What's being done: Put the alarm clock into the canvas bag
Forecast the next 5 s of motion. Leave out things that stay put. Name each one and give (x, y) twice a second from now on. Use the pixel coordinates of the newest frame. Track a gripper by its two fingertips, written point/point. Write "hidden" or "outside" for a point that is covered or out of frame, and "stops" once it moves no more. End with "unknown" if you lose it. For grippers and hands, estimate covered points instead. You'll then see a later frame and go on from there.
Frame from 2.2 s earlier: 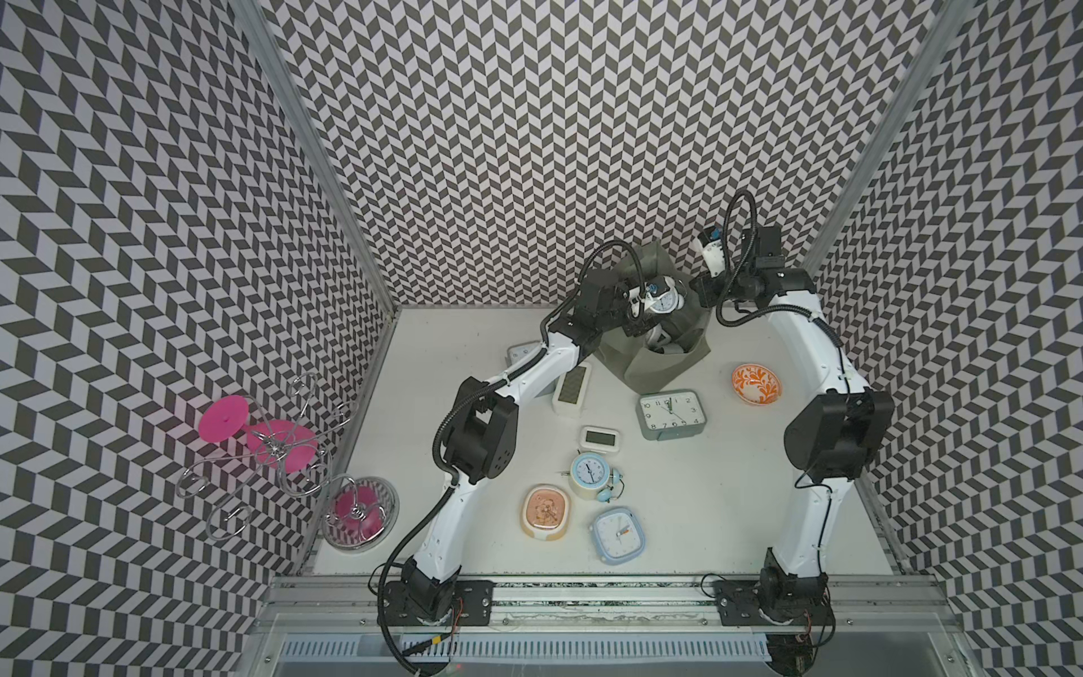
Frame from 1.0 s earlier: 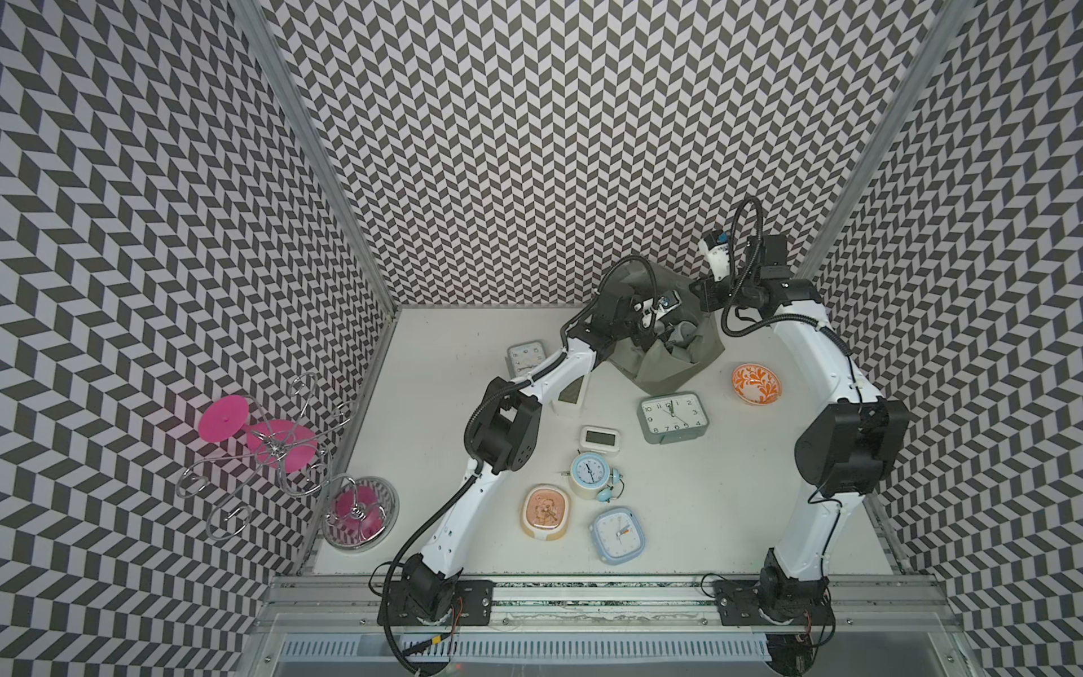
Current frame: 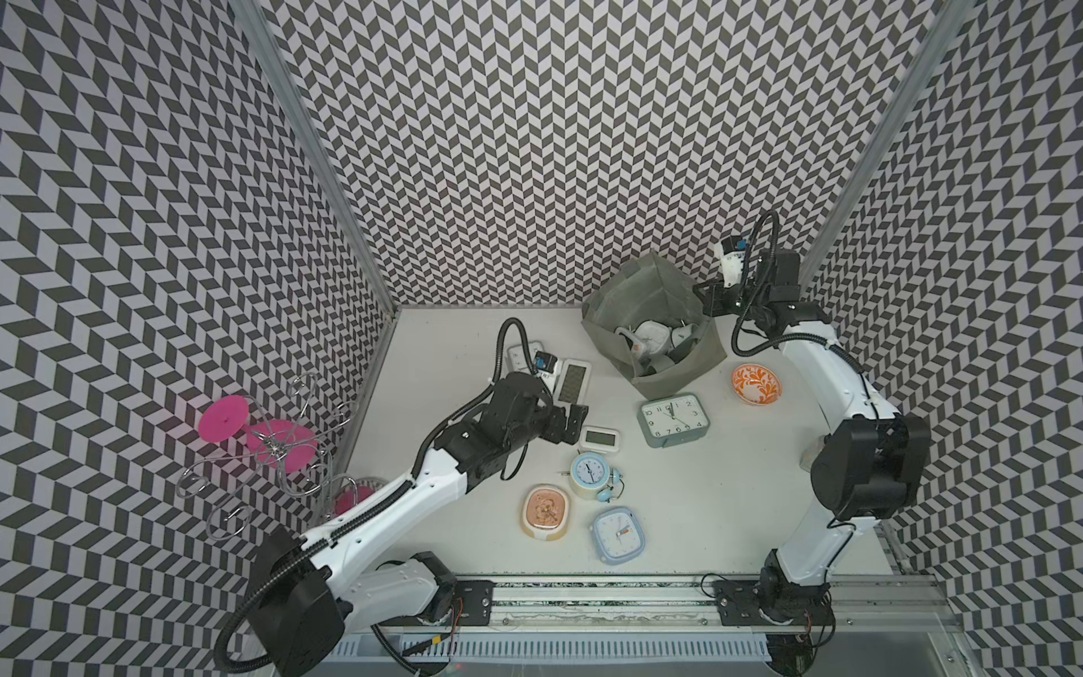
light blue twin-bell alarm clock: (594, 476) (594, 476) (594, 476) (594, 476) (598, 459) (614, 405) (647, 330) (664, 309) (667, 331) (662, 335) (658, 335)
robot's left gripper: (544, 395)/(585, 408) (532, 461)/(573, 469) (569, 453)/(607, 475) (573, 459)/(609, 483) (578, 459)/(607, 479) (581, 370)/(616, 388) (620, 265)/(653, 287) (645, 285)/(665, 312) (657, 312)/(670, 340) (656, 290)/(678, 325) (595, 295)/(636, 328)

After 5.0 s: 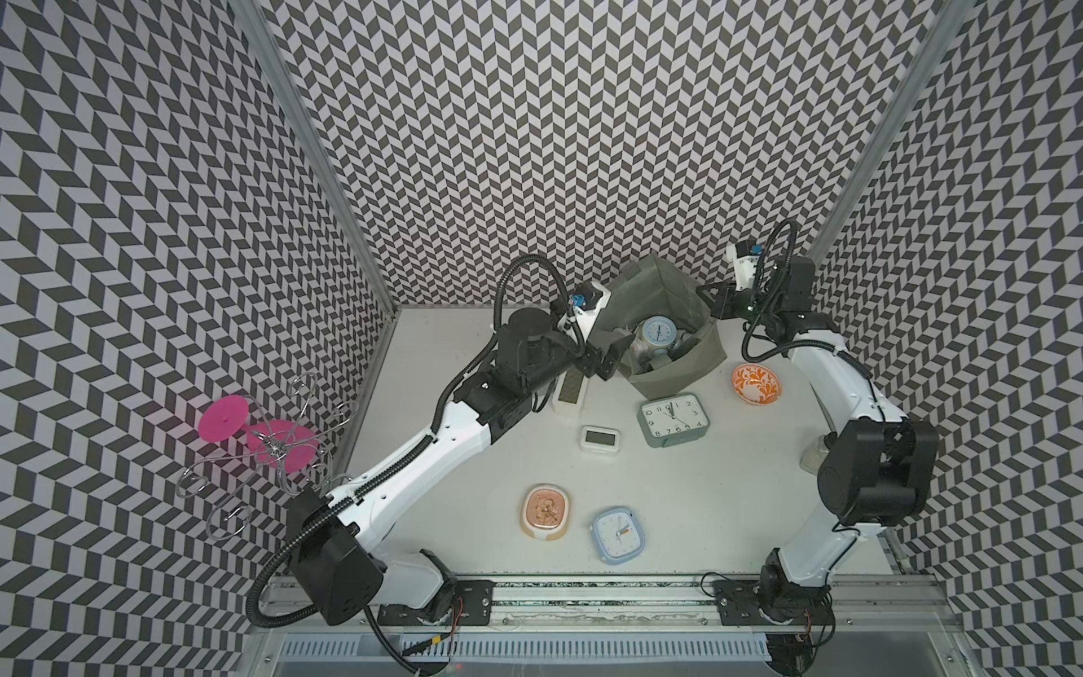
robot's left gripper: (593, 303)/(633, 335) (603, 377)/(615, 421) (614, 400)/(610, 441) (609, 420)/(604, 457) (610, 430)/(607, 453) (616, 369)/(617, 394) (628, 265)/(640, 287) (633, 285)/(648, 313) (607, 354)/(611, 401) (604, 397)/(602, 429) (606, 414)/(603, 446)

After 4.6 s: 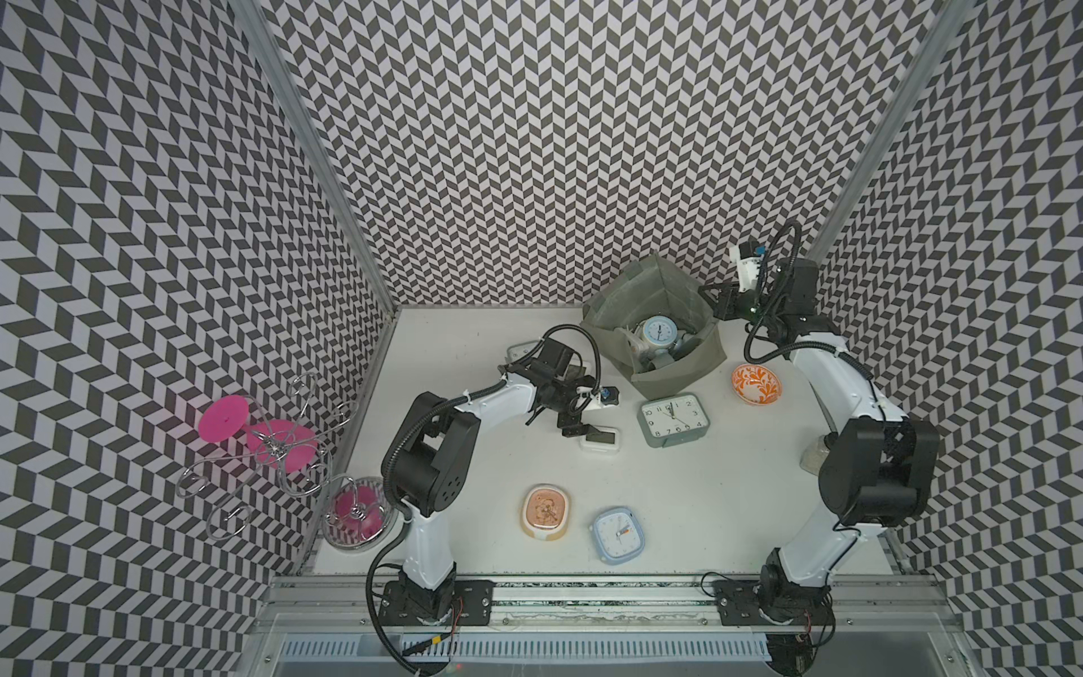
small white digital clock: (599, 438) (599, 438) (599, 438) (600, 436) (617, 380) (637, 343) (656, 309) (654, 314) (647, 317) stops
robot's left gripper: (604, 400)/(602, 433) (606, 417)/(603, 448) (606, 423)/(604, 450) (605, 429)/(605, 448) (618, 364)/(621, 389) (638, 283)/(651, 301) (649, 302)/(661, 318) (653, 302)/(674, 328) (644, 284)/(671, 318) (573, 322)/(608, 347) (537, 372)/(572, 388)

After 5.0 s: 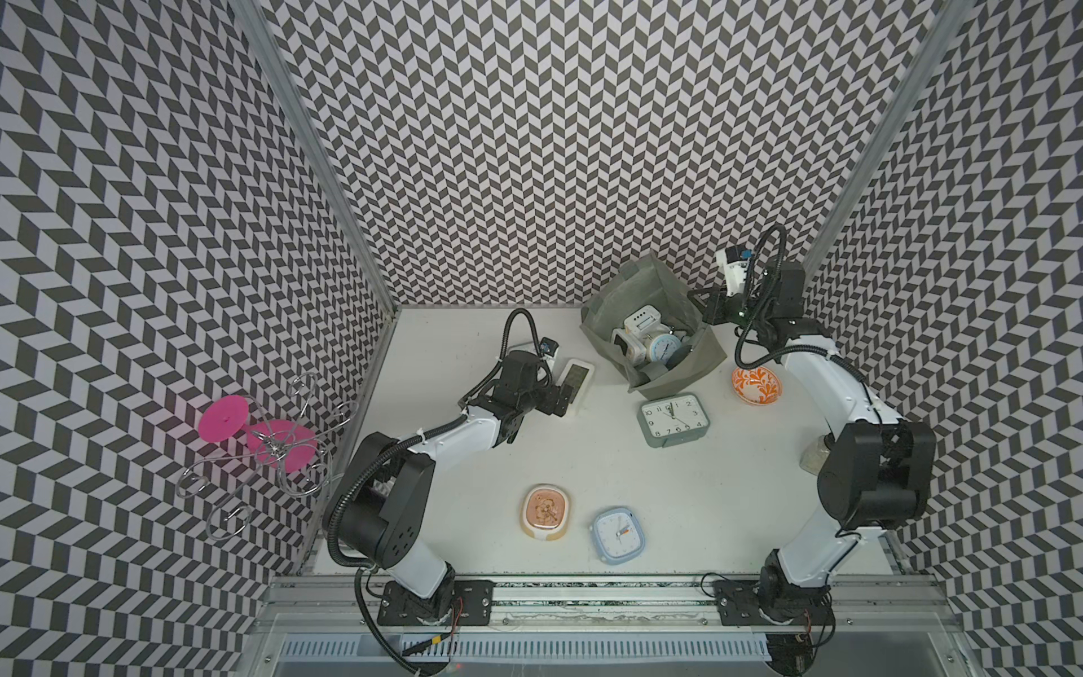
large white digital clock: (572, 386) (574, 386) (574, 386) (573, 386) (572, 385) (572, 384) (572, 385) (572, 386) (559, 353) (584, 313) (641, 303)
robot's left gripper: (537, 372)/(572, 388) (546, 379)/(579, 395) (549, 381)/(582, 396) (551, 382)/(585, 396) (545, 386)/(581, 397) (543, 407)/(578, 418) (548, 391)/(583, 403) (554, 386)/(583, 397) (541, 375)/(568, 385) (564, 314)/(590, 330) (622, 304)/(643, 323)

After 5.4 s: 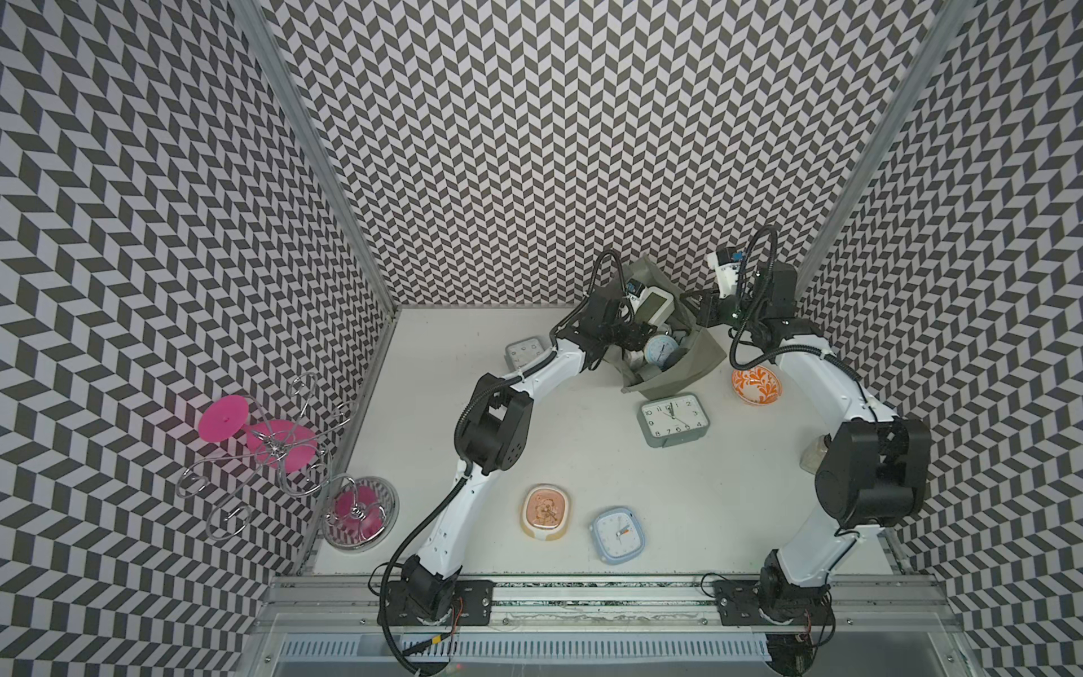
light blue square clock: (618, 535) (618, 535) (618, 535) (618, 535) (618, 535) (618, 535) (618, 535) (618, 535) (618, 535) (616, 499) (602, 406)
robot's left gripper: (634, 316)/(656, 328) (632, 316)/(662, 331) (617, 296)/(651, 317) (577, 354)/(614, 380) (581, 413)/(615, 445) (608, 469)/(632, 513) (610, 512)/(628, 562) (609, 510)/(628, 559) (605, 514)/(622, 562) (602, 497)/(622, 537) (586, 405)/(618, 433)

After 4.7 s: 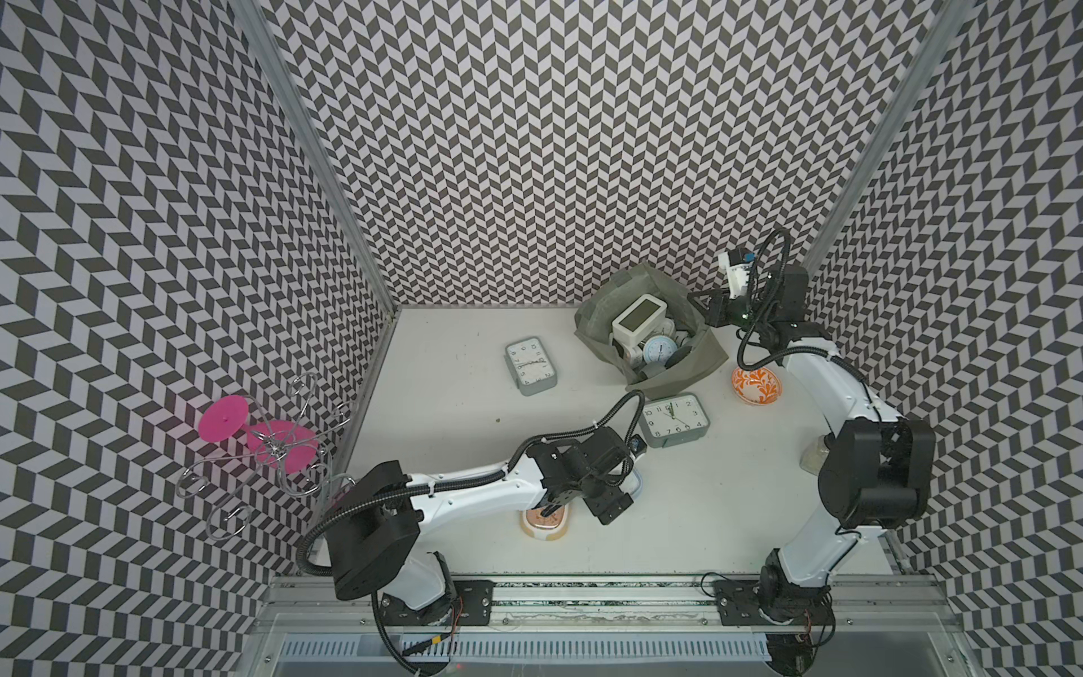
white round alarm clock: (631, 354) (631, 354) (631, 354) (633, 355) (635, 355) (627, 352) (624, 350) (624, 350) (624, 345) (623, 317) hidden
light blue square clock: (616, 484) (592, 354) (635, 301) (645, 308) (655, 315) (636, 339) (614, 362) (614, 362) (617, 357) (632, 333) hidden
robot's left gripper: (601, 467)/(626, 504) (568, 347)/(605, 368) (608, 295)/(641, 317) (630, 300)/(657, 322) (632, 300)/(661, 327) (591, 288)/(628, 304) (567, 331)/(594, 329) (567, 341)/(592, 337) (574, 357)/(592, 352) (599, 314)/(600, 314) (578, 237)/(578, 237)
robot's right gripper: (689, 295)/(691, 295) (689, 296)/(691, 296) (689, 296)/(691, 296) (689, 295)/(691, 295) (690, 296)/(693, 295) (691, 295)/(693, 295) (691, 296)/(693, 296) (691, 296)/(693, 296) (691, 296)/(693, 296) (693, 291)/(695, 290) (670, 267)/(673, 266)

